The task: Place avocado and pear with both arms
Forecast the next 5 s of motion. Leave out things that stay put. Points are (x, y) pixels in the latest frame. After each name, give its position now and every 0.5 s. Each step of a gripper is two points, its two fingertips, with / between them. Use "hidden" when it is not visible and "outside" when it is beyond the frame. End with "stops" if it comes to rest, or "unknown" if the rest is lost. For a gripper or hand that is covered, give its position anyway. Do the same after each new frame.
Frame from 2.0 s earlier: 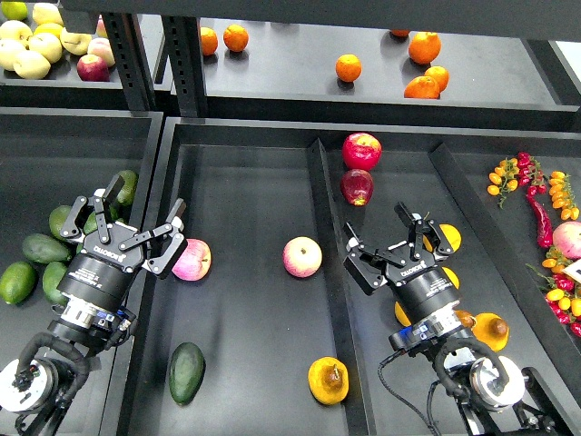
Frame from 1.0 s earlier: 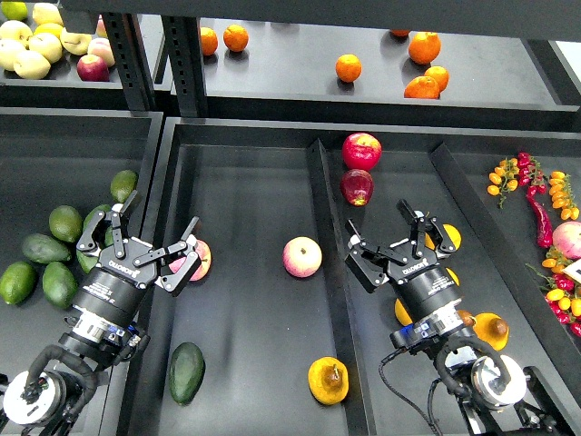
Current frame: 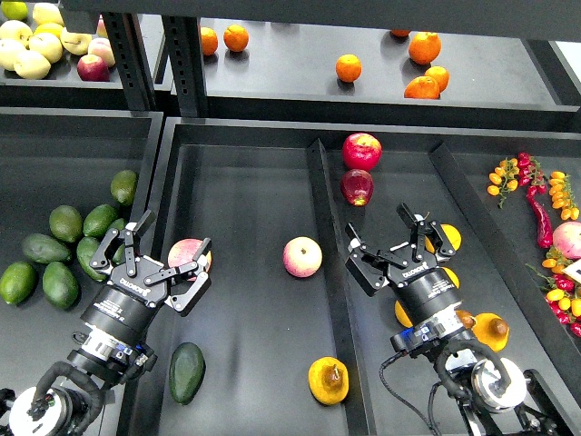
robot's left gripper: (162, 216)/(213, 243) (174, 217)/(224, 248) (220, 217)/(254, 269) (229, 257)/(220, 313) (198, 294)/(160, 331) (199, 326)/(151, 339) (209, 348)/(160, 356) (205, 347)/(157, 355) (209, 350)/(161, 356) (203, 356)/(154, 361) (212, 361)/(165, 366)
robot's right gripper: (394, 217)/(348, 233) (394, 218)/(349, 233) (395, 215)/(350, 231) (397, 199)/(352, 213) (399, 180)/(354, 195) (404, 176)/(359, 191) (406, 177)/(361, 191) (405, 177)/(360, 192) (401, 178)/(355, 193) stops

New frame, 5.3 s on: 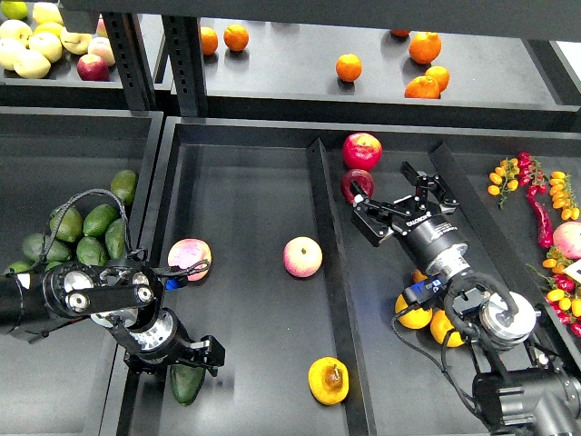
dark green avocado: (186, 373) (187, 373) (191, 370) (199, 355) (208, 332) (111, 269) (63, 269) (69, 281) (84, 288) (95, 292) (95, 292)
robot's left gripper: (208, 368)/(160, 373) (207, 382)/(165, 386) (200, 382)/(183, 385) (210, 366)/(201, 368) (195, 294)/(187, 298) (94, 253)/(86, 258) (71, 285)/(62, 292) (85, 287)/(70, 298) (92, 284)/(65, 304) (96, 270)/(56, 300) (81, 192)/(64, 238)
robot's right gripper: (399, 179)/(354, 194) (399, 179)/(354, 194) (398, 177)/(353, 193) (397, 177)/(351, 194) (398, 179)/(352, 195) (418, 169)/(370, 183) (440, 165)/(392, 176) (439, 167)/(390, 179) (439, 169)/(390, 180) (438, 176)/(390, 187) (437, 183)/(389, 194)

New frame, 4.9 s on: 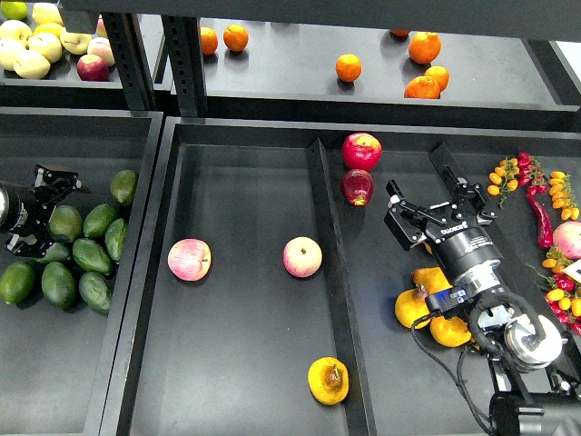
robot's left gripper: (81, 203)/(56, 245) (93, 177)/(103, 226) (110, 209)/(142, 248) (141, 212)/(183, 240) (132, 232)/(176, 258) (134, 242)/(178, 267) stops
robot's right gripper: (437, 180)/(389, 190) (431, 199)/(385, 210) (422, 206)/(376, 220) (425, 219)/(384, 245) (390, 240)/(362, 284) (378, 270)/(363, 320) (348, 317)/(344, 369) (342, 338)/(341, 384) (339, 343)/(337, 385) (331, 353)/(329, 382) (328, 361)/(327, 379)

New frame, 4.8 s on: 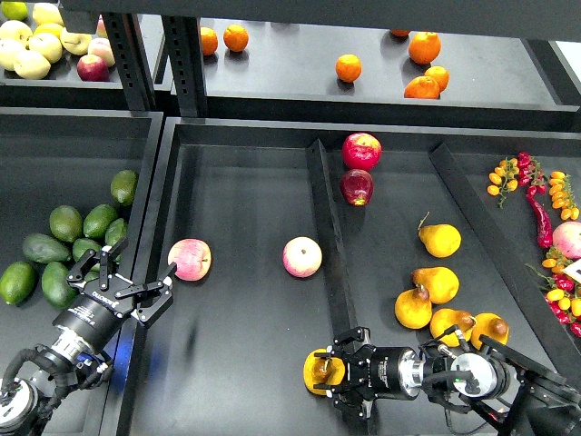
yellow pear: (324, 372) (321, 375) (310, 347) (400, 315) (425, 330) (425, 332) (434, 366) stops
robot's left gripper: (133, 243)/(177, 267) (133, 242)/(177, 267) (133, 247)/(176, 271) (132, 252)/(175, 276) (131, 255)/(175, 279) (131, 256)/(174, 280) (131, 257)/(174, 281) (131, 257)/(174, 281) (130, 262)/(173, 285) (130, 270)/(173, 293) (149, 251)/(191, 277)
robot's right gripper: (329, 357)/(328, 381) (328, 369)/(327, 381) (315, 325)/(313, 335) (413, 309)/(410, 319) (433, 343)/(430, 354) (438, 358)/(434, 375) (456, 346)/(445, 393) (467, 309)/(455, 357) (431, 192)/(399, 232) (400, 187)/(359, 213) (401, 203)/(360, 226)

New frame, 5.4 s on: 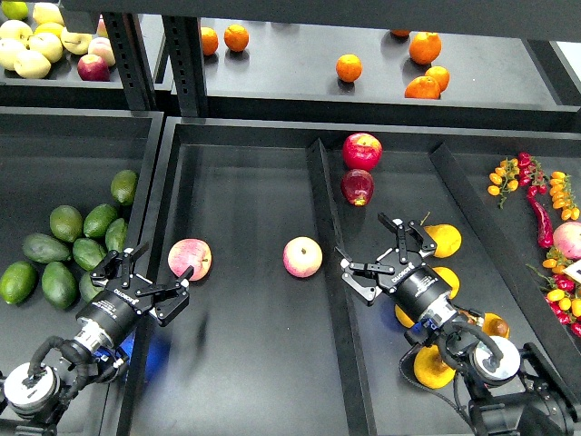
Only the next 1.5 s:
robot's left gripper: (153, 247)/(194, 271) (139, 213)/(183, 231) (143, 191)/(191, 214) unknown
robot's right gripper: (379, 226)/(340, 253) (403, 229)/(359, 253) (411, 218)/(362, 242) unknown

